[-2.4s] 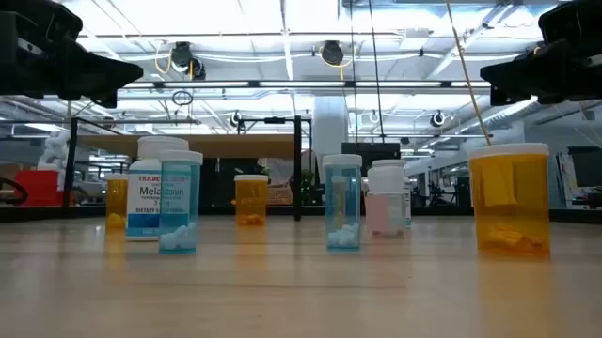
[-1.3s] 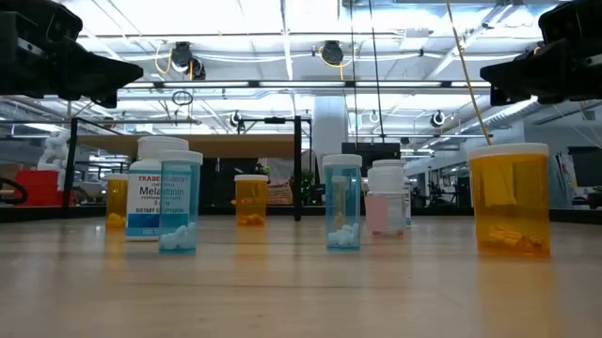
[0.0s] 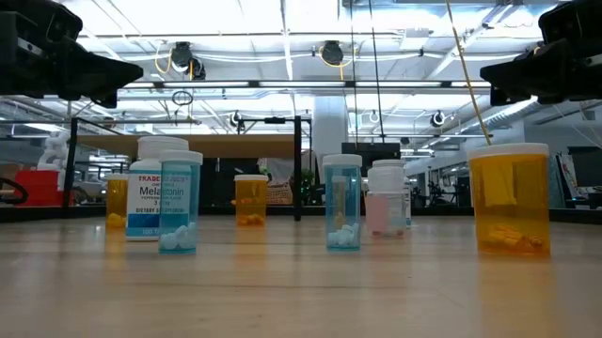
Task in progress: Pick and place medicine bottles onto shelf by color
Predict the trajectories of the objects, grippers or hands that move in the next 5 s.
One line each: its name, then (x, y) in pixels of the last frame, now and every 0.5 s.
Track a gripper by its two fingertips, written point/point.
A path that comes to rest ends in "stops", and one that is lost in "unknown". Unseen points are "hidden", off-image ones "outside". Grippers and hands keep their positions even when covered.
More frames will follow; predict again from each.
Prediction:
robot's left gripper: (141, 72)/(139, 71) (141, 72)/(139, 70) (141, 72)/(139, 71) (141, 72)/(139, 70) (141, 72)/(139, 70) (141, 71)/(139, 69) (141, 46)/(138, 43) outside outside outside outside
robot's right gripper: (485, 88)/(485, 88) (485, 88)/(485, 88) (485, 89)/(485, 89) (484, 88)/(484, 88) (484, 87)/(484, 87) (484, 88)/(484, 88) (484, 88)/(484, 88) (479, 90)/(479, 90) (477, 92)/(477, 92) (473, 82)/(473, 82) (459, 9)/(459, 9)

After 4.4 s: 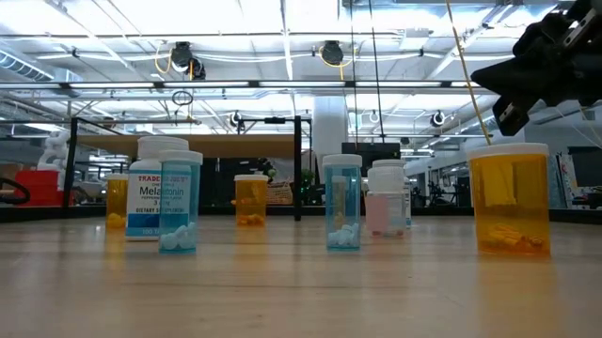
robot's left gripper: outside outside outside outside outside (236, 6)/(235, 2) (249, 30)/(246, 20) (237, 41)/(233, 22) (232, 40)/(229, 21) (179, 23)/outside (183, 69)/(157, 26)
robot's right gripper: (473, 91)/(473, 91) (464, 19)/(464, 19) (426, 3)/(426, 3) (400, 26)/(400, 32) (382, 36)/(381, 46) (381, 36)/(381, 49) (377, 47)/(378, 56) (376, 47)/(377, 56) (382, 33)/(382, 47) (397, 6)/(392, 35) (399, 5)/(393, 36)

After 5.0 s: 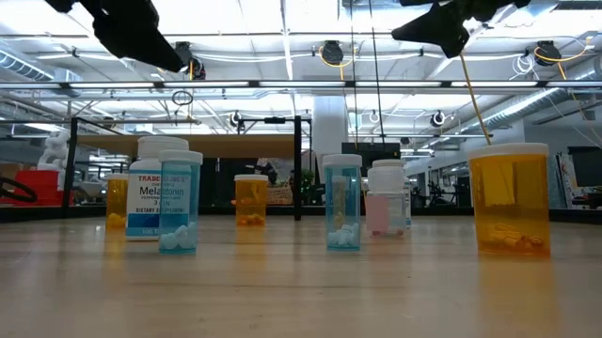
white Melatonin bottle: (157, 189) (157, 189) (157, 189) (157, 189) (157, 189) (158, 189) (158, 189) (156, 186) (149, 179) (149, 153) (156, 98)
robot's left gripper: (183, 69)/(157, 26) (187, 71)/(164, 27) (184, 71)/(161, 28) (176, 90)/(153, 69) (179, 140)/(167, 130) (175, 149)/(162, 143) (181, 146)/(171, 137) (187, 171)/(178, 169) (183, 160)/(169, 158) (172, 156)/(147, 156) (173, 124)/(148, 120)

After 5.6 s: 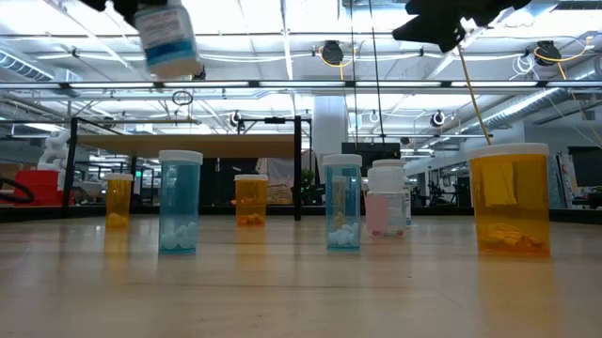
white Melatonin bottle: (166, 33) (187, 17) (203, 23) (203, 44) (210, 44) hidden hidden hidden hidden hidden hidden
robot's left gripper: (188, 16)/(172, 0) outside (219, 22)/(217, 23) (210, 52)/(209, 55) (221, 33)/(214, 29) outside outside outside outside outside outside
robot's right gripper: (405, 15)/(394, 38) (410, 44)/(398, 64) (411, 47)/(399, 65) (408, 51)/(397, 68) (356, 12)/(359, 27) outside/(287, 10) outside outside outside outside outside

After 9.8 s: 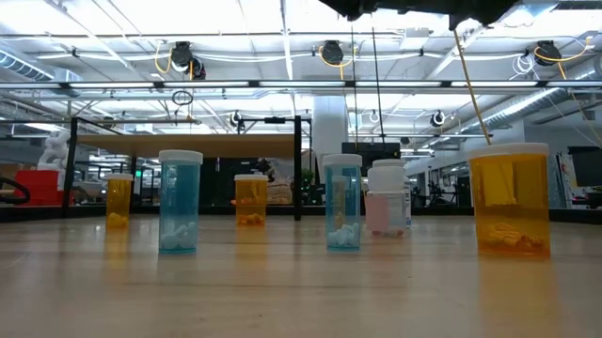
white Melatonin bottle: hidden hidden hidden hidden (165, 66) (162, 85) (159, 109) (154, 129) stops
robot's left gripper: outside outside outside (178, 2)/outside (158, 55)/(177, 56) (151, 91)/(171, 91) (145, 110)/(165, 110) (145, 128)/(164, 129) (138, 131)/(157, 133) (135, 133)/(159, 136) (142, 132)/(165, 136)
robot's right gripper: outside (304, 22)/(312, 28) (307, 38)/(314, 36) (309, 46)/(316, 42) (309, 48)/(315, 41) stops

